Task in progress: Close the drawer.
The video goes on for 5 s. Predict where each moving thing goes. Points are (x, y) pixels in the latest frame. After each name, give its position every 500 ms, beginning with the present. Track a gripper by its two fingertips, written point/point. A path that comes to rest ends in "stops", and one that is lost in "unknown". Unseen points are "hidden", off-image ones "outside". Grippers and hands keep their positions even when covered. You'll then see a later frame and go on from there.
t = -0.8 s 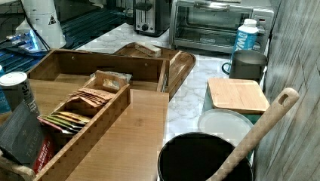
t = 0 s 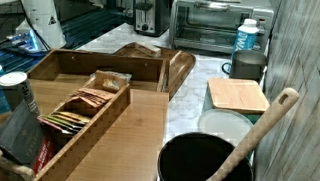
wooden drawer: (99, 78) (99, 78) (99, 78) (99, 78) (99, 78) (99, 78) (98, 79) (97, 82) (92, 89) hidden hidden
black robot gripper: outside outside outside outside outside (102, 37)/(121, 56) (96, 38)/(117, 58) (89, 41)/(113, 61) (87, 46)/(112, 66) (85, 54)/(112, 74) (83, 65)/(112, 83)

